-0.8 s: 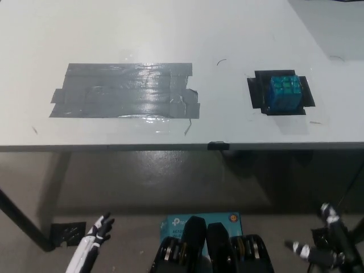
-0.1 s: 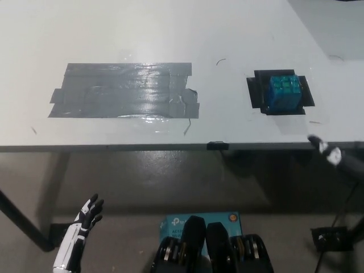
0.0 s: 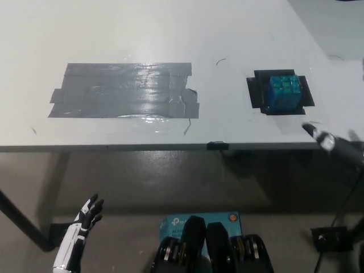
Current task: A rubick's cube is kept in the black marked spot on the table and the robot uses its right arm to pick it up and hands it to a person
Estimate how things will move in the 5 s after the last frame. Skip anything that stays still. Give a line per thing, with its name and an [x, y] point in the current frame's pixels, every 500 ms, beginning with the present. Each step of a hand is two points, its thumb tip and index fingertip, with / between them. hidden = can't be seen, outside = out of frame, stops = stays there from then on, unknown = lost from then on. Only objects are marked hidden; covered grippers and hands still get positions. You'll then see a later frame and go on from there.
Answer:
blue Rubik's cube: [285, 93] [285, 93] [285, 93] [285, 93] [284, 92] [282, 93] [289, 86] [291, 83] [293, 77] [304, 35] [312, 3]
left robot hand: [101, 207]/[96, 195] [101, 205]/[97, 193] [102, 203]/[98, 191] [102, 201]/[99, 188] [104, 199]/[100, 186] [105, 196]/[101, 183] [105, 192]/[102, 178] [106, 185]/[103, 171] [106, 181]/[103, 167] [106, 183]/[104, 169] [107, 184]/[105, 170]
right robot hand: [303, 125]/[363, 59] [279, 100]/[321, 44] [266, 92]/[298, 46] [267, 95]/[299, 52] [265, 96]/[297, 54] [264, 96]/[295, 56] [278, 81]/[296, 64] [280, 76]/[295, 64] [286, 67]/[301, 55] [303, 16]/[324, 7] [325, 0]/[345, 0]
human hand: outside outside outside outside outside outside outside outside outside [224, 0]/[237, 5] [187, 50]/[206, 84]

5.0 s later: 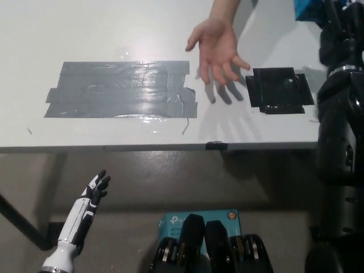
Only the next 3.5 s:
blue Rubik's cube: [312, 3] [245, 20] [229, 27] [229, 31] hidden hidden hidden hidden
left robot hand: [107, 184]/[105, 170] [109, 184]/[108, 171] [111, 181]/[109, 168] [110, 186]/[110, 165] [111, 188]/[111, 167] [111, 190]/[111, 169] [110, 196]/[111, 175] [109, 204]/[110, 183]
right robot hand: [325, 0]/[345, 0] [243, 0]/[264, 0] [219, 18]/[234, 2] [224, 28]/[246, 0] [221, 20]/[256, 0] [231, 54]/[271, 24] [270, 150]/[302, 92] [302, 206]/[329, 142]
human hand: [187, 50]/[206, 84] [200, 46]/[222, 76] [202, 37]/[220, 57] [201, 23]/[217, 56] outside outside outside outside

